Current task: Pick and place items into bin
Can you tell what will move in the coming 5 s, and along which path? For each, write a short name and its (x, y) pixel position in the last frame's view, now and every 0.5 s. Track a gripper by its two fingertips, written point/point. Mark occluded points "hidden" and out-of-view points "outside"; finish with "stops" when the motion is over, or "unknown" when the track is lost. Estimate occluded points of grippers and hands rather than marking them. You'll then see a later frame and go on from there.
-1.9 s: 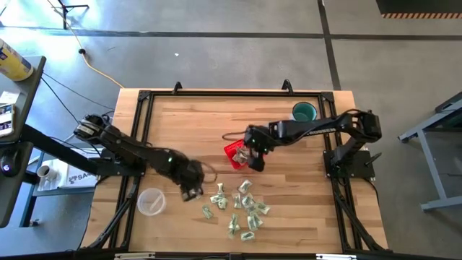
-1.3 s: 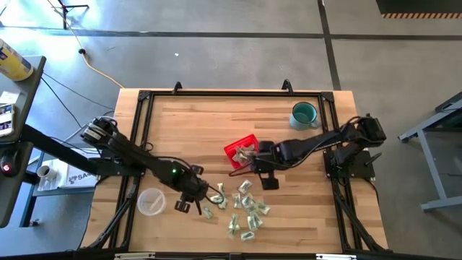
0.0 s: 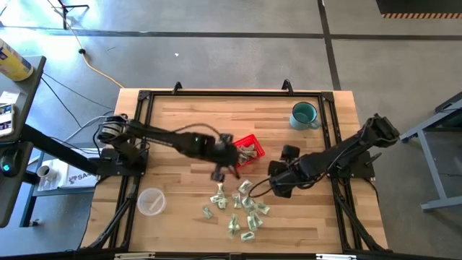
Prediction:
pale green wrapped candy: (263, 208) (263, 208) hidden hidden hidden hidden (245, 150) stops
robot's left gripper: (234, 159)/(234, 159) (236, 150)/(237, 157) (210, 160)/(211, 171) (204, 164)/(204, 171) (199, 162)/(200, 169) (192, 178)/(194, 184) (201, 202)/(201, 209) (207, 208)/(204, 215) (210, 208)/(204, 218) (209, 212)/(207, 216) (214, 179)/(214, 179)
robot's right gripper: (276, 179)/(280, 160) (273, 186)/(275, 167) (265, 212)/(266, 194) (261, 213)/(264, 199) (264, 191)/(264, 190) (247, 154)/(248, 152) (254, 165)/(255, 151) (263, 173)/(263, 155) (264, 172)/(264, 154) (265, 172)/(266, 154) (277, 179)/(276, 162)

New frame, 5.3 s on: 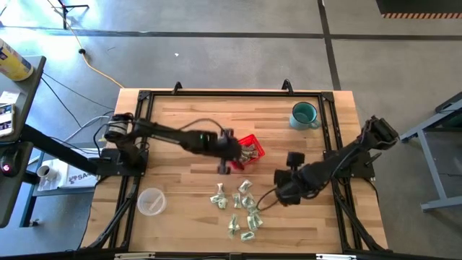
pale green wrapped candy: (245, 186) (245, 186) (245, 186) (245, 186) (247, 185) (249, 180) (247, 164) (246, 154) stops
pale green wrapped candy: (220, 190) (220, 190) (220, 190) (220, 190) (220, 190) (220, 190) (220, 190) (220, 190) (220, 188) (220, 185) (220, 181)
pale green wrapped candy: (216, 199) (216, 199) (216, 199) (216, 199) (216, 199) (216, 199) hidden hidden (226, 201) stops
robot's left gripper: (237, 153)/(237, 154) (223, 155)/(224, 163) (204, 183)/(206, 190) (200, 188)/(203, 194) (200, 187)/(204, 193) (199, 185)/(203, 192) (203, 188)/(206, 195) (213, 196)/(214, 206) (217, 194)/(218, 197) (223, 183)/(223, 184) (237, 148)/(239, 154)
robot's right gripper: (285, 183)/(287, 165) (273, 191)/(273, 173) (254, 193)/(248, 177) (251, 194)/(245, 183) (249, 186)/(246, 181) (249, 178)/(249, 177) (248, 152)/(249, 148) (255, 162)/(257, 146) (256, 163)/(259, 147) (263, 161)/(265, 145) (270, 158)/(275, 143)

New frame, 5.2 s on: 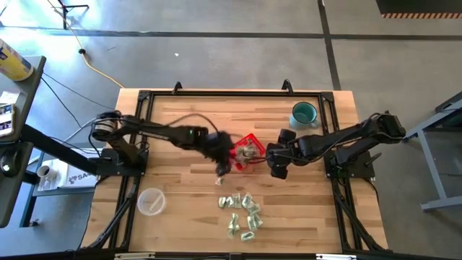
pale green wrapped candy: (220, 179) hidden hidden hidden (243, 155) (243, 155) (243, 155) (243, 155) (243, 155) (243, 155) hidden
robot's left gripper: (228, 160)/(231, 168) (217, 176)/(223, 184) (223, 170)/(223, 170) (244, 152)/(244, 152) (227, 164)/(231, 174) (220, 202)/(226, 211) (219, 202)/(227, 210) (219, 196)/(228, 203) (223, 192)/(223, 192) (235, 155)/(236, 156) (230, 148)/(234, 158)
robot's right gripper: (272, 161)/(275, 146) (269, 162)/(272, 147) (269, 160)/(273, 146) (273, 159)/(277, 144) (272, 170)/(272, 154) (261, 173)/(260, 157) (262, 174)/(264, 159) (265, 174)/(266, 159) (265, 173)/(267, 158) (267, 169)/(266, 154) (269, 169)/(270, 154)

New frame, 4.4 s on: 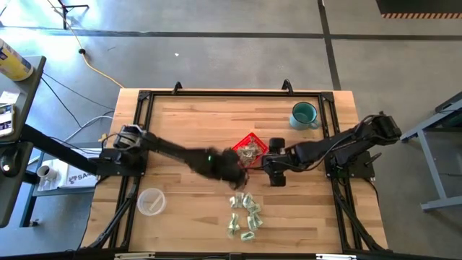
pale green wrapped candy: (253, 209) (253, 209) (253, 209) hidden hidden hidden hidden hidden (250, 150) stops
robot's left gripper: (231, 164)/(231, 165) (239, 146)/(244, 154) (200, 163)/(202, 171) (187, 173)/(189, 178) (187, 172)/(190, 177) (191, 171)/(193, 176) (201, 177)/(204, 182) (229, 195)/(230, 201) (234, 197)/(234, 206) (231, 196)/(229, 207) (227, 203)/(227, 203)
robot's right gripper: (267, 170)/(267, 155) (269, 168)/(270, 153) (264, 202)/(261, 186) (257, 215)/(255, 200) (257, 205)/(257, 200) (250, 166)/(250, 166) (254, 154)/(255, 147) (263, 168)/(263, 150) (265, 177)/(266, 159) (271, 183)/(271, 165) (270, 182)/(270, 164)

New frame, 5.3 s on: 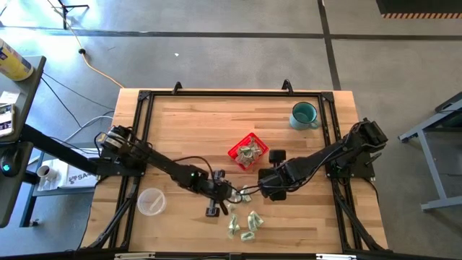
robot's left gripper: (228, 198)/(228, 201) (227, 205)/(227, 218) (232, 205)/(233, 211) (223, 198)/(223, 199) (241, 148)/(241, 149) (225, 164)/(227, 173) (201, 193)/(202, 200) (196, 199)/(197, 205) stops
robot's right gripper: (270, 182)/(270, 164) (269, 181)/(269, 163) (269, 180)/(269, 162) (270, 178)/(271, 160) (281, 164)/(286, 147) (275, 186)/(276, 169) (253, 200)/(247, 185) (249, 195)/(244, 185) (245, 192)/(242, 188) (241, 188)/(241, 188) (241, 195)/(236, 185)

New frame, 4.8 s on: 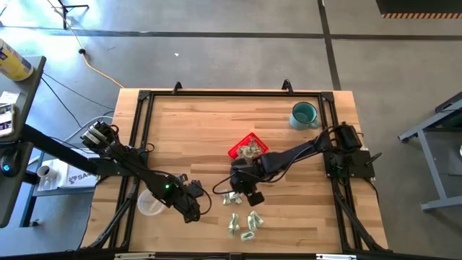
pale green wrapped candy: (235, 198) (235, 198) hidden hidden hidden (243, 152) stops
pale green wrapped candy: (227, 196) (227, 196) (226, 196) (225, 196) (224, 196) (224, 196) (224, 196) hidden hidden hidden (243, 151)
robot's left gripper: (195, 198)/(197, 203) (195, 198)/(196, 203) (195, 198)/(197, 203) (195, 198)/(197, 202) (197, 194)/(198, 199) (215, 193)/(215, 199) (225, 190)/(221, 200) (222, 196)/(222, 196) (225, 177)/(225, 178) (243, 146)/(244, 151) (213, 177)/(213, 187)
robot's right gripper: (239, 191)/(237, 187) (241, 196)/(237, 186) (236, 192)/(235, 189) (227, 177)/(227, 177) (253, 149)/(253, 148) (249, 166)/(247, 150) (267, 185)/(264, 166) (267, 188)/(266, 170) (271, 177)/(273, 161) (279, 172)/(282, 157) (256, 197)/(254, 181)

